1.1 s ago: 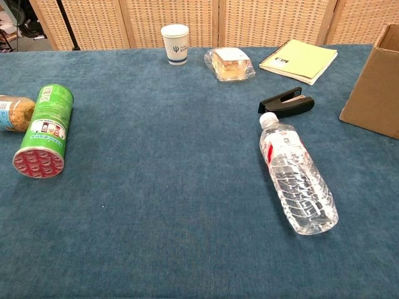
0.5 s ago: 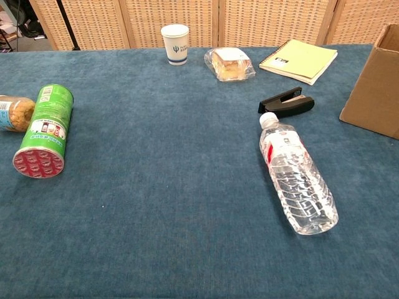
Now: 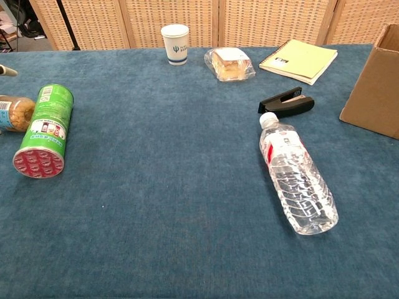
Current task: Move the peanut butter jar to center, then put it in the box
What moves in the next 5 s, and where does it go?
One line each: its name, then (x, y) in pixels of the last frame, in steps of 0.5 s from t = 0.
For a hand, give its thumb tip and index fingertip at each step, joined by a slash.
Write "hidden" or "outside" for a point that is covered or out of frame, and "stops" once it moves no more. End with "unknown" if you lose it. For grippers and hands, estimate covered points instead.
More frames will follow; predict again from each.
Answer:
peanut butter jar with blue label: (8, 113) (9, 115) (0, 35) (141, 103) (212, 166) (228, 168) (221, 171) stops
left robot hand: (0, 133)/(16, 73) (8, 131)/(19, 98) outside (127, 125)/(158, 86) (193, 184)/(229, 153) (195, 174)/(257, 107) (65, 90)/(100, 1) outside outside outside outside
right robot hand: outside outside outside outside outside outside outside outside (350, 178)/(262, 105) (288, 186)/(216, 127) (244, 199)/(184, 146)

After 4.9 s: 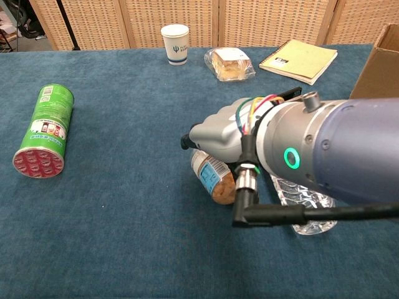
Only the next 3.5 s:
peanut butter jar with blue label: (222, 171) (222, 171) (213, 168) (196, 122) (216, 58) hidden hidden hidden
right robot hand: (244, 199)/(185, 147) (241, 198)/(180, 142) (228, 194)/(175, 145) (213, 149)/(164, 101) (233, 87)/(186, 33) outside outside outside

